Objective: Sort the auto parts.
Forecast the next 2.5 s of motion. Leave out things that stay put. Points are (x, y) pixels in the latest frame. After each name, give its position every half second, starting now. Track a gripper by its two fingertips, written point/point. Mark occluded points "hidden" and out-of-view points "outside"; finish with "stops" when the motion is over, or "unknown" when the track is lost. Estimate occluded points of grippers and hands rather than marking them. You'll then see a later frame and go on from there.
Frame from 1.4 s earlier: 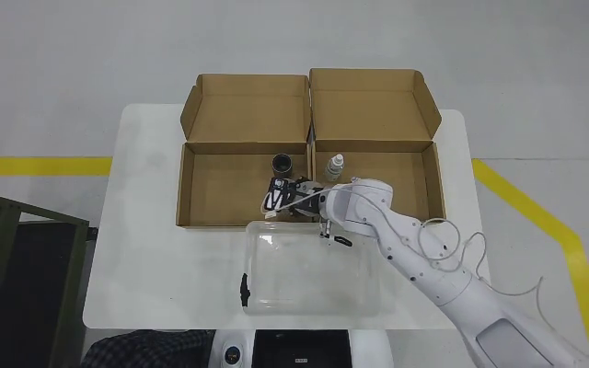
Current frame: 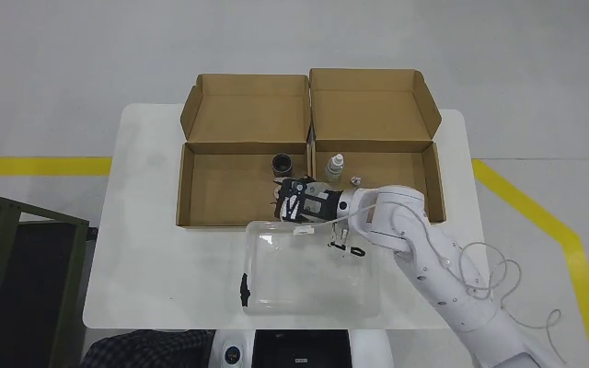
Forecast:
robot's right gripper: (272, 207)/(278, 182) (306, 216)/(319, 186) (364, 226)/(399, 182) (409, 233)/(459, 188) stops

